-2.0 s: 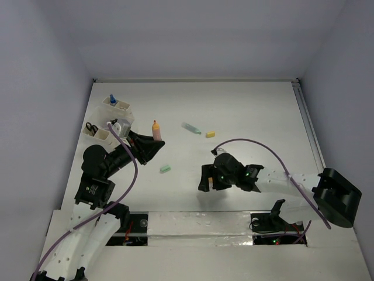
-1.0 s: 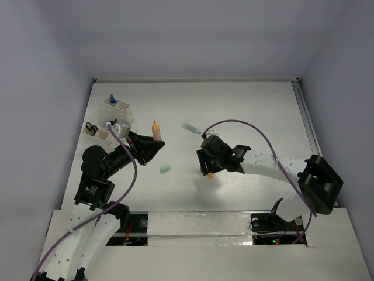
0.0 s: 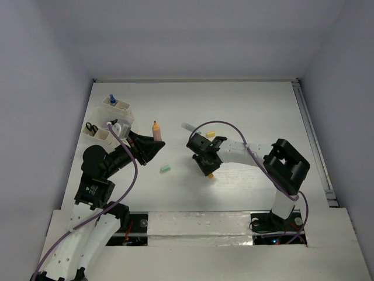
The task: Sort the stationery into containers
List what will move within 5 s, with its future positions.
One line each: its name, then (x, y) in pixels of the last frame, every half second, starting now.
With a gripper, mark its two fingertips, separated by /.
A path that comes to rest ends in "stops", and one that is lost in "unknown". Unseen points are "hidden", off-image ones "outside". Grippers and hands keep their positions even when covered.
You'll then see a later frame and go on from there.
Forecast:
orange highlighter: (157, 132) (163, 138) (167, 145) (166, 146) (166, 146) (166, 146) (168, 148) (172, 144) (176, 138) (162, 142) (144, 128)
orange cap: (210, 174) (190, 138) (170, 122) (164, 128) (164, 129) (164, 133) (168, 138) (174, 133) (183, 129) (164, 133) (146, 115)
robot's left gripper: (162, 139)/(164, 141) (169, 144)/(170, 146) (174, 152)/(174, 155) (173, 154)/(174, 157) (173, 154)/(174, 157) (173, 154)/(174, 157) (174, 155)/(174, 158) (176, 153)/(176, 156) (177, 147)/(177, 149) (168, 137)/(172, 149) (123, 126)/(144, 135)
robot's right gripper: (207, 173)/(211, 171) (184, 135)/(186, 133) (167, 119)/(168, 116) (161, 126)/(160, 122) (161, 127)/(160, 124) (161, 132)/(160, 128) (165, 139)/(165, 135) (170, 137)/(170, 134) (176, 135)/(176, 132) (163, 133)/(164, 131) (146, 113)/(149, 112)

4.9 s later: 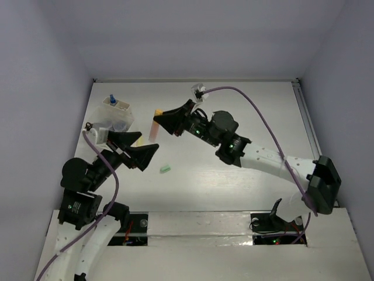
orange highlighter: (154, 129) (117, 127) (111, 128) (105, 129) (103, 132) stops
orange cap: (158, 115) (116, 114) (110, 116) (104, 117) (102, 126) (99, 131) (99, 131) hidden hidden hidden hidden
robot's left gripper: (142, 132)/(159, 143) (87, 124)/(111, 127) (98, 123)/(122, 124) (98, 122)/(122, 123) (98, 122)/(122, 123) (98, 122)/(122, 123) (103, 120)/(127, 122) (105, 119)/(129, 121) stops
robot's right gripper: (154, 116)/(156, 114) (113, 116)/(115, 114) (104, 116)/(105, 114) (100, 117)/(101, 115) (100, 120)/(102, 118) (101, 131)/(107, 122) (125, 118)/(133, 110) (136, 136)/(149, 128) (132, 144)/(144, 136) (144, 140)/(148, 137) (151, 139)/(160, 134)

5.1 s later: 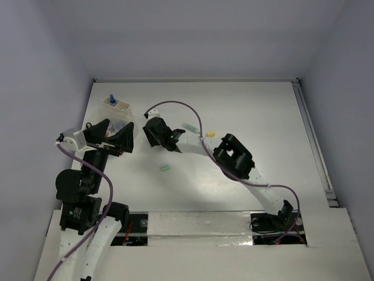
yellow highlighter: hidden hidden (172, 98) (168, 102) (159, 108) (154, 110) (154, 113) (152, 113) (158, 117) stops
robot's left gripper: (108, 118)/(132, 121) (114, 116)/(137, 119) (133, 117)/(153, 118) (152, 119)/(164, 121) (158, 120)/(164, 121) (158, 119)/(162, 120) (157, 124)/(159, 124) (156, 122)/(158, 123) (161, 127)/(163, 128) stops
robot's right gripper: (152, 137)/(161, 133) (155, 134)/(156, 133) (170, 107)/(174, 106) (167, 95)/(171, 94) (155, 105)/(158, 104) (150, 109)/(153, 108) (151, 114)/(154, 112) (186, 105)/(193, 103) (207, 129)/(217, 130) (207, 130)/(214, 124) (205, 139)/(211, 130)

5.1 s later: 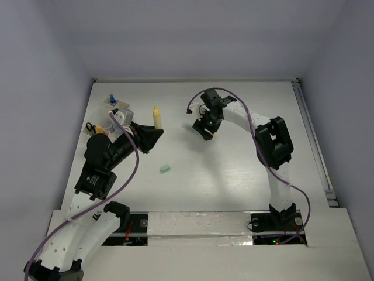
yellow highlighter: (157, 118) (157, 118) (158, 117) (161, 117) (163, 117) (161, 117) (160, 116) (159, 117) (161, 123) (158, 128) (156, 128)
yellow cap: (212, 135) (213, 136) (213, 129) (200, 98) (171, 91) (162, 96) (161, 100) (158, 105) (161, 111) (159, 117) (158, 117)
robot's left gripper: (160, 128)/(163, 129) (161, 127)/(163, 129) (162, 128)/(164, 129) (163, 127)/(165, 128) (164, 129)/(166, 130) (163, 128)/(165, 128) (162, 127)/(165, 128) (160, 127)/(162, 128) (160, 133)/(162, 134) (157, 138)/(159, 138) (154, 138)/(157, 138)
robot's right gripper: (205, 140)/(210, 131) (209, 137)/(211, 134) (212, 136)/(215, 134) (195, 95)/(199, 94) (166, 89)/(169, 88) (160, 94)/(163, 93) (157, 99)/(160, 98) (154, 105)/(157, 104) (156, 113)/(159, 111) (155, 119)/(157, 118) (154, 120)/(157, 119)

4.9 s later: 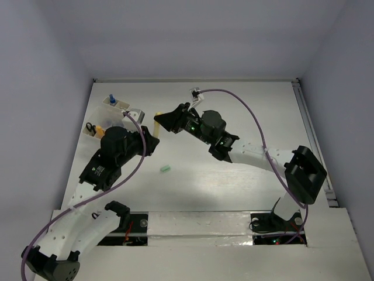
yellow highlighter: (157, 128) (155, 126) (155, 127) (154, 128) (115, 120) (98, 129) (100, 122) (102, 125) (102, 131) (100, 137) hidden
yellow cap: (158, 117) (157, 114) (156, 116) (153, 116) (113, 109) (96, 119) (99, 112) (99, 116) (99, 122) (96, 134) hidden
robot's left gripper: (155, 138)/(157, 138) (152, 135)/(155, 135) (151, 135)/(155, 135) (104, 116)/(129, 115) (94, 121)/(119, 118) (93, 121)/(118, 118) (94, 120)/(119, 118) (95, 120)/(120, 118) (95, 120)/(120, 118) (95, 120)/(120, 118) (100, 118)/(124, 117)
robot's right gripper: (154, 120)/(157, 119) (153, 118)/(156, 117) (152, 118)/(154, 117) (152, 112)/(155, 111) (111, 112)/(113, 110) (94, 121)/(95, 118) (96, 114)/(98, 110) (96, 117)/(98, 114) (96, 124)/(101, 117) (106, 122)/(110, 116) (184, 98)/(185, 98)

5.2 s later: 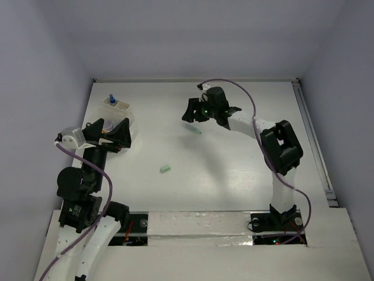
green highlighter: (192, 128) (192, 128) (192, 126) (191, 123) (190, 122) (191, 122) (186, 113) (173, 109) (160, 114) stops
robot's left gripper: (103, 118)/(127, 117) (103, 118)/(127, 117) (103, 118)/(127, 117) (103, 118)/(127, 117) (103, 118)/(127, 117) (103, 118)/(127, 117) (134, 114)/(156, 116) (156, 122)/(167, 123) (160, 122)/(164, 123) (157, 122)/(160, 122) (165, 122)/(166, 124)
robot's right gripper: (182, 118)/(191, 117) (182, 137)/(193, 135) (185, 127)/(197, 126) (188, 127)/(198, 125) (184, 126)/(194, 124) (190, 125)/(193, 124) (187, 126)/(190, 125) (170, 105)/(172, 104) (156, 111)/(158, 110) (159, 114)/(164, 111) (179, 131)/(179, 131)

